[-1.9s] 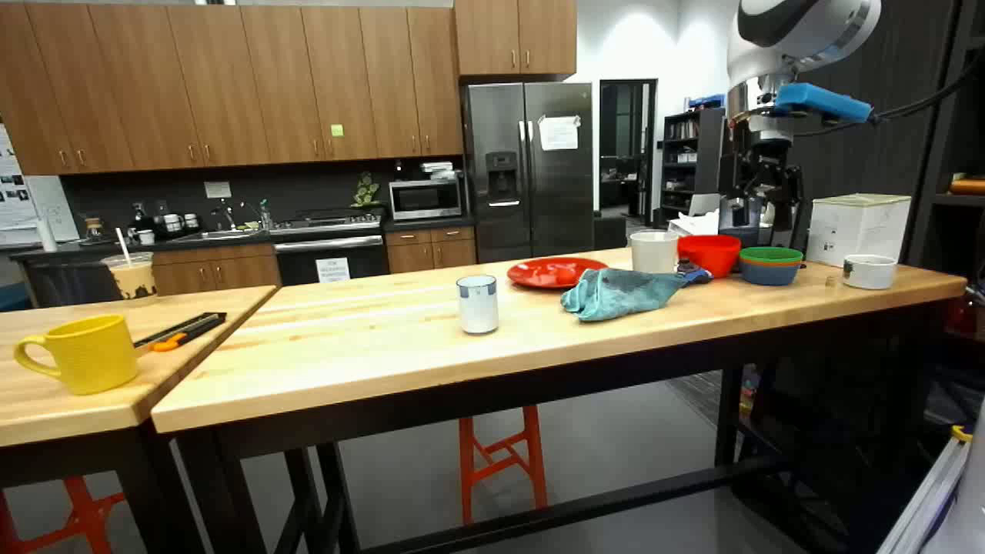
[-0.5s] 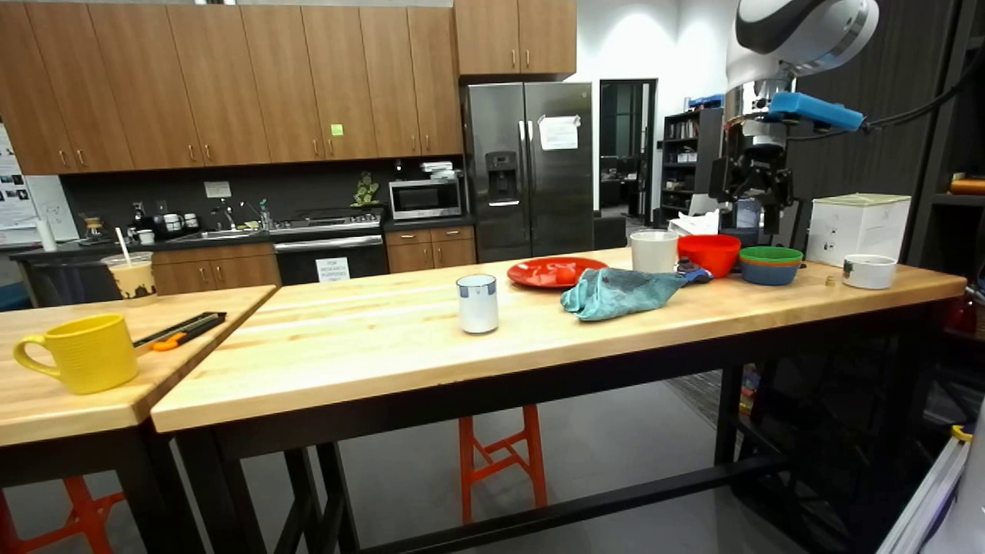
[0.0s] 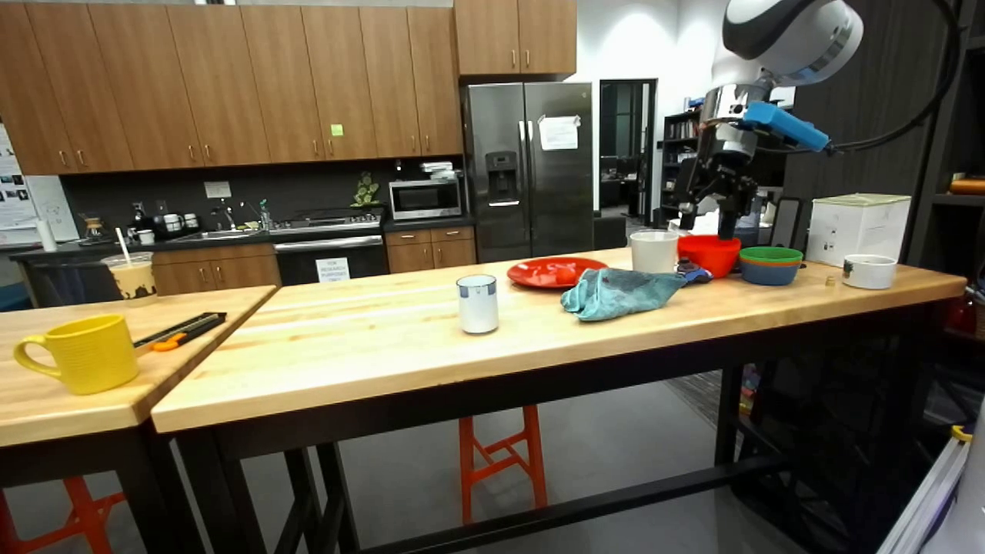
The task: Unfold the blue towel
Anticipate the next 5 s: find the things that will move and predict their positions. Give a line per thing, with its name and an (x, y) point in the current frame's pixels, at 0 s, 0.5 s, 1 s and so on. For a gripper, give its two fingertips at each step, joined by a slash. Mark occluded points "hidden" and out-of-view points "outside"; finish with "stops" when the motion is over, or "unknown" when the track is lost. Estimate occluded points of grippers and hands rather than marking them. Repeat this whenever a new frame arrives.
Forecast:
gripper: (722, 242)/(687, 232) (686, 272)/(656, 265) (679, 285)/(659, 288) (664, 278)/(653, 291) (636, 259)/(632, 283) (628, 249)/(630, 280) (643, 264)/(648, 297) (643, 270)/(648, 303) (642, 268)/(646, 301) (627, 263)/(630, 297) (620, 261)/(624, 297)

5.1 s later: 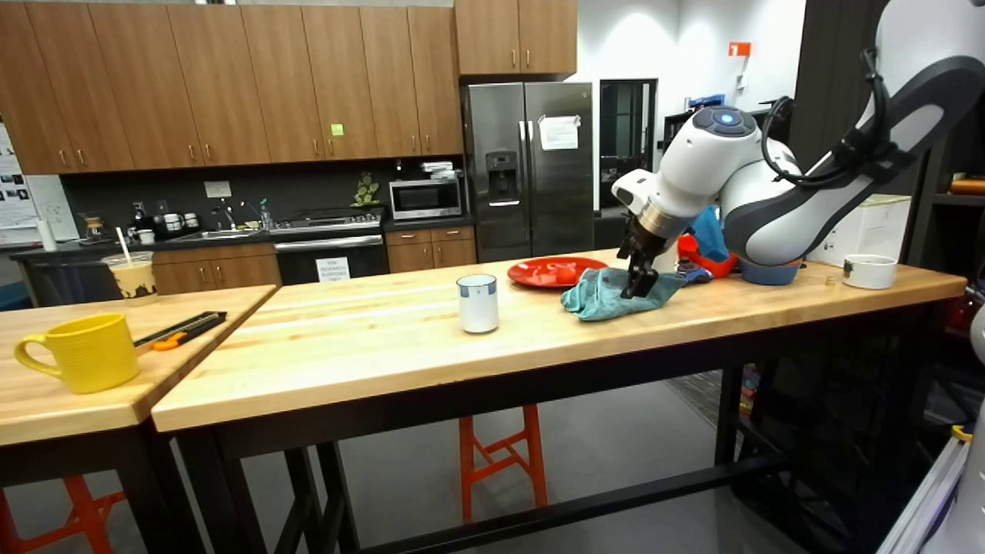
gripper: (620, 259)/(624, 296) (620, 255)/(625, 292) (620, 257)/(627, 295) (615, 256)/(621, 295) (613, 273)/(616, 289) (616, 284)/(616, 284) (620, 288)/(621, 295) (620, 286)/(621, 297) (620, 279)/(622, 302) (617, 263)/(618, 299) (603, 248)/(606, 285)

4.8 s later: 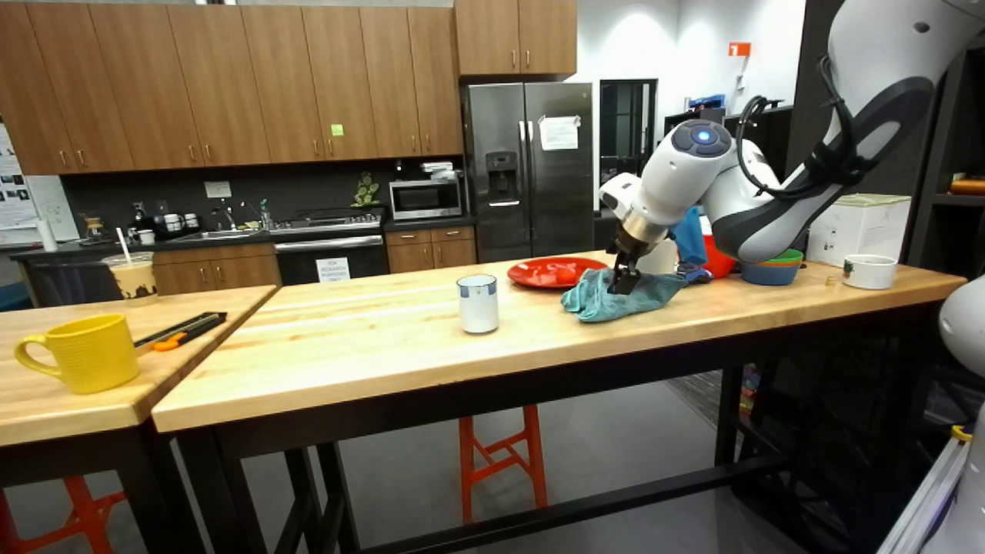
blue towel: (619, 294) (619, 294) (619, 294) (624, 291) (620, 290) (615, 291) (609, 293) (603, 289) (598, 276) (596, 264) (591, 266)
gripper: (609, 254)/(611, 291) (599, 241)/(605, 280) (606, 244)/(615, 284) (625, 264)/(638, 302) (629, 277)/(633, 302) (623, 296)/(623, 299) (611, 296)/(611, 296) (600, 282)/(600, 282) (596, 250)/(596, 250) (598, 229)/(598, 229) (595, 236)/(595, 236)

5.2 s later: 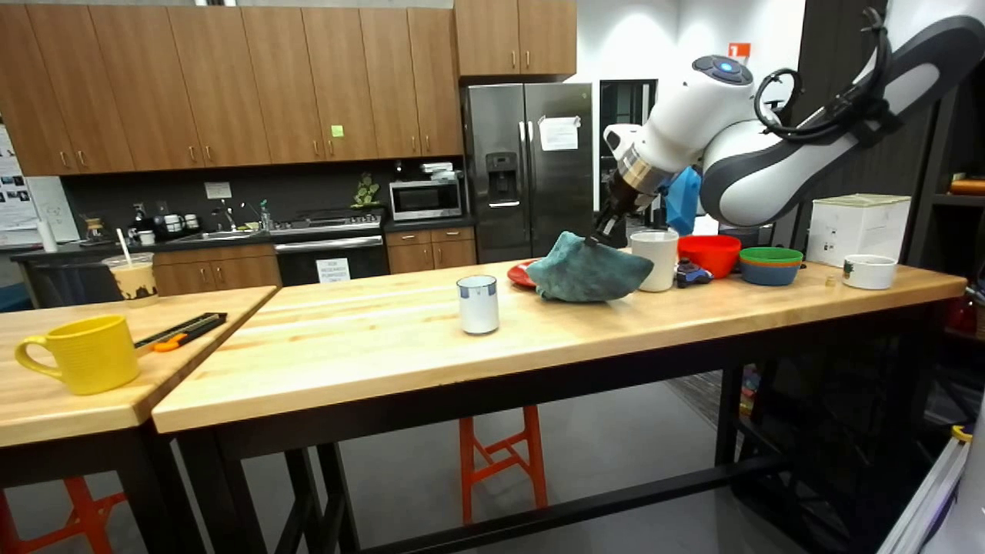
blue towel: (588, 269) (572, 256) (546, 223) (577, 250) (593, 279) (597, 273) (639, 247) (652, 250) (659, 259) (636, 279) (607, 300)
gripper: (588, 242)/(588, 242) (574, 216)/(574, 216) (567, 156)/(567, 156) (587, 181)/(587, 182) (612, 222)/(612, 223) (629, 216)/(629, 217) (665, 169)/(664, 170) (691, 142)/(691, 142) (632, 195)/(632, 195) (569, 248)/(569, 248) (542, 270)/(542, 270)

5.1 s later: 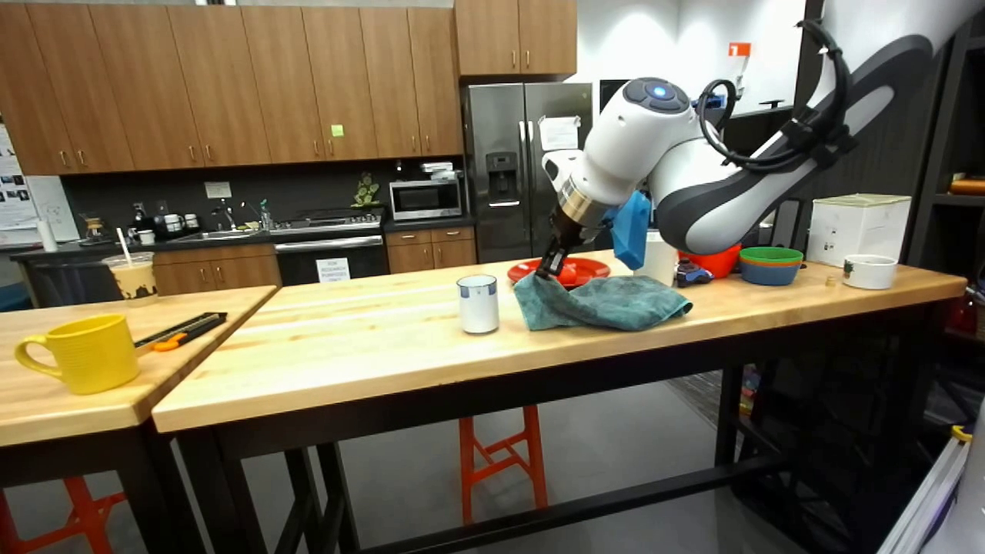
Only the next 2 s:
gripper: (540, 273)/(540, 273) (542, 280)/(538, 292) (594, 292)/(586, 318) (661, 257)/(654, 287) (683, 222)/(675, 252)

